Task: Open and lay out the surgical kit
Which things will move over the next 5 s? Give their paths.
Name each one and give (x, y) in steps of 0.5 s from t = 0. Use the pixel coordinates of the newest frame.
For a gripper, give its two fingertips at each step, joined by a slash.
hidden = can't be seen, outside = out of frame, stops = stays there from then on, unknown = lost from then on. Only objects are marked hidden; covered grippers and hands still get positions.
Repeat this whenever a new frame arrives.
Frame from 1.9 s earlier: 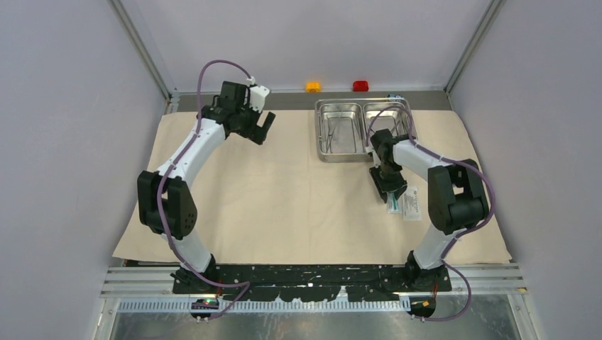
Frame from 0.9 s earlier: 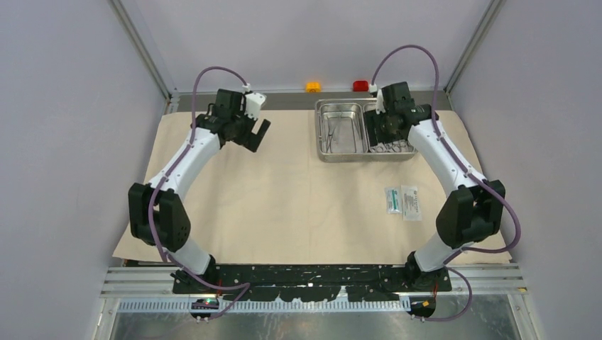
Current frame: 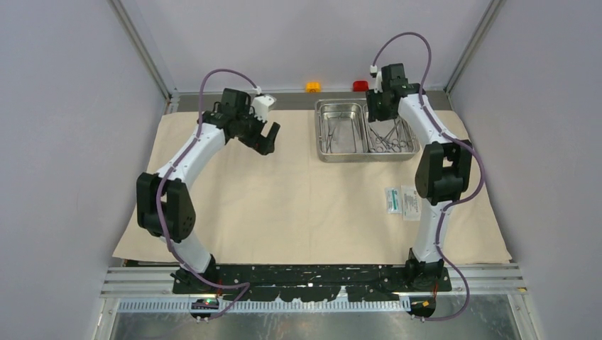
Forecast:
robot's left gripper: (254, 136)/(274, 150) (265, 137)/(283, 150) (270, 136)/(288, 150) (270, 136)/(288, 151) (270, 137)/(288, 152) (272, 136)/(290, 152) (273, 137)/(290, 152) stops
robot's right gripper: (370, 121)/(380, 120) (374, 126)/(382, 124) (374, 133)/(381, 131) (376, 132)/(380, 131) (380, 131)/(381, 131) (380, 131)/(381, 131) (383, 118)/(383, 118) (380, 121)/(386, 121) (391, 126)/(401, 127) (390, 127)/(398, 127) (389, 125)/(395, 126)

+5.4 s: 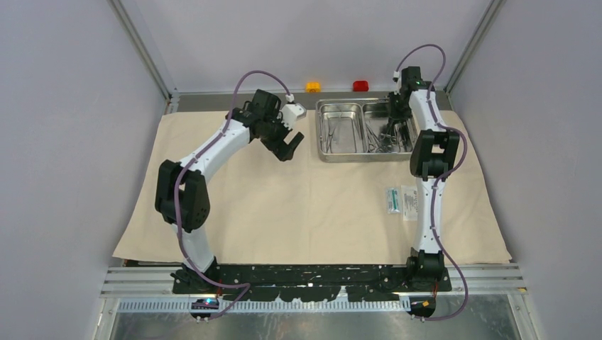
long steel ring-handled forceps: (389, 135) (386, 134) (384, 133) (383, 132) (383, 131) (384, 131) (387, 127) (387, 119) (382, 123) (369, 161) (356, 191)
robot's left gripper: (276, 140)/(292, 158) (276, 140)/(292, 158) (276, 141)/(293, 158) (276, 140)/(292, 158) (276, 141)/(292, 159) (276, 140)/(292, 158) (282, 132)/(299, 149) (297, 126)/(315, 141) (294, 127)/(313, 141) (282, 125)/(303, 141) (276, 128)/(297, 144)
robot's right gripper: (388, 123)/(391, 124) (380, 123)/(382, 122) (376, 119)/(383, 118) (376, 115)/(381, 114) (378, 115)/(380, 114) (378, 114)/(379, 114) (381, 109)/(381, 109) (383, 104)/(384, 103) (383, 97)/(383, 97) (361, 147)/(362, 147) (356, 172)/(357, 172)

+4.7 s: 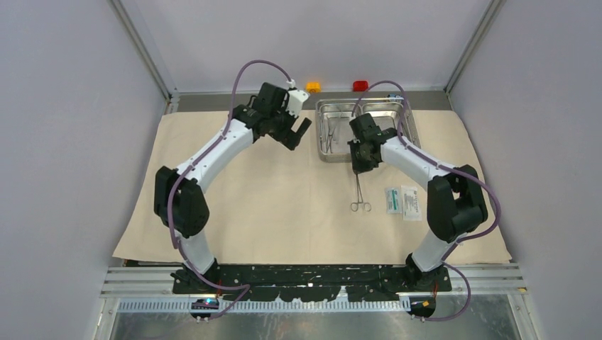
robot's left gripper: (277, 127)/(298, 142) (275, 130)/(297, 146) (275, 132)/(296, 148) (275, 132)/(296, 148) (275, 133)/(297, 148) (275, 132)/(296, 148) (275, 137)/(295, 153) (278, 143)/(298, 158) (277, 139)/(297, 155) (280, 139)/(299, 155) (281, 136)/(301, 152)
robot's right gripper: (357, 171)/(358, 171) (354, 171)/(355, 171) (355, 178)/(356, 177) (356, 182)/(356, 182) (355, 183)/(356, 183) (352, 183)/(361, 183) (352, 175)/(363, 173) (357, 182)/(366, 177) (375, 116)/(384, 114) (371, 124)/(378, 123) (370, 131)/(376, 130)

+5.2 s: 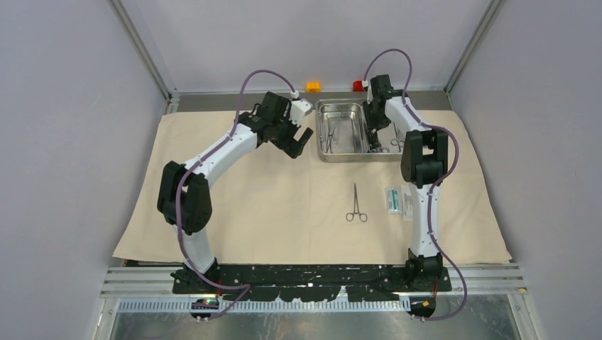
steel surgical scissors: (376, 138) (376, 138) (379, 135) (382, 132) (383, 131) (383, 131) (384, 130) (386, 123) (385, 124) (383, 128) (380, 134)
robot's left gripper: (281, 136)/(301, 152) (281, 136)/(301, 152) (281, 136)/(301, 152) (281, 136)/(301, 152) (281, 136)/(301, 152) (281, 136)/(301, 152) (281, 136)/(301, 152) (282, 135)/(302, 151) (297, 124)/(316, 139) (330, 124)/(346, 130) (358, 116)/(371, 121)
robot's right gripper: (369, 131)/(375, 130) (373, 129)/(376, 128) (379, 121)/(381, 121) (380, 116)/(382, 116) (379, 116)/(382, 115) (380, 115)/(381, 114) (382, 115)/(382, 115) (387, 102)/(387, 102) (385, 111)/(385, 111) stops

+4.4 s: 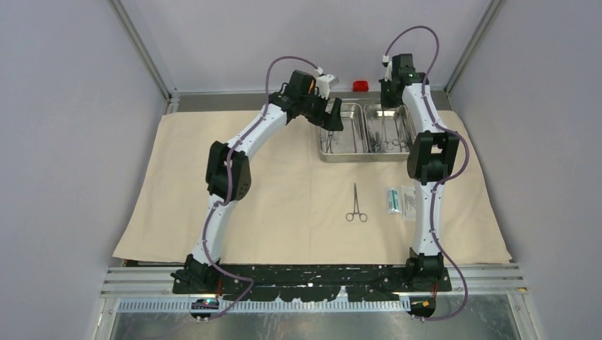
robot's left gripper: (328, 120)/(344, 128) (348, 116)/(362, 122) (365, 126)/(377, 131) (349, 127)/(363, 136) (342, 134)/(356, 145) (338, 132)/(352, 145) (334, 134)/(348, 148) (333, 136)/(346, 150) stops
robot's right gripper: (383, 108)/(383, 108) (383, 109)/(383, 109) (382, 110)/(384, 110) (378, 134)/(383, 134) (382, 134)/(382, 134) (383, 125)/(384, 125) (381, 123)/(386, 123) (381, 106)/(386, 106) (377, 112)/(383, 112) stops

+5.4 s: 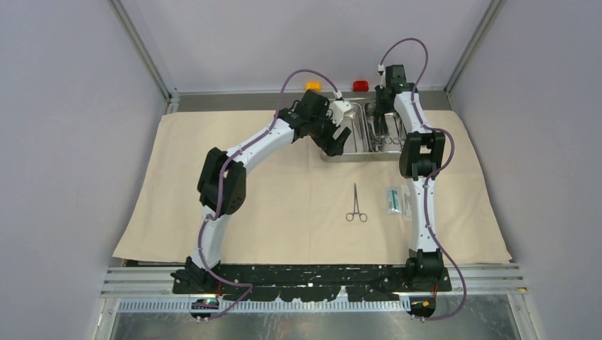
robot's left gripper: (329, 137)/(343, 153) (328, 140)/(341, 155) (327, 139)/(340, 154) (326, 138)/(340, 154) (338, 125)/(353, 138) (354, 124)/(368, 130) (362, 124)/(375, 126) (358, 125)/(370, 130) (353, 126)/(365, 132) (349, 125)/(362, 132) (346, 126)/(359, 132)
robot's right gripper: (377, 114)/(382, 113) (378, 114)/(381, 113) (378, 114)/(379, 114) (380, 114)/(380, 114) (382, 107)/(382, 107) (382, 107)/(383, 107) (382, 108)/(385, 108) (376, 129)/(385, 129) (374, 137)/(382, 136) (377, 130)/(380, 129) (379, 126)/(382, 125)

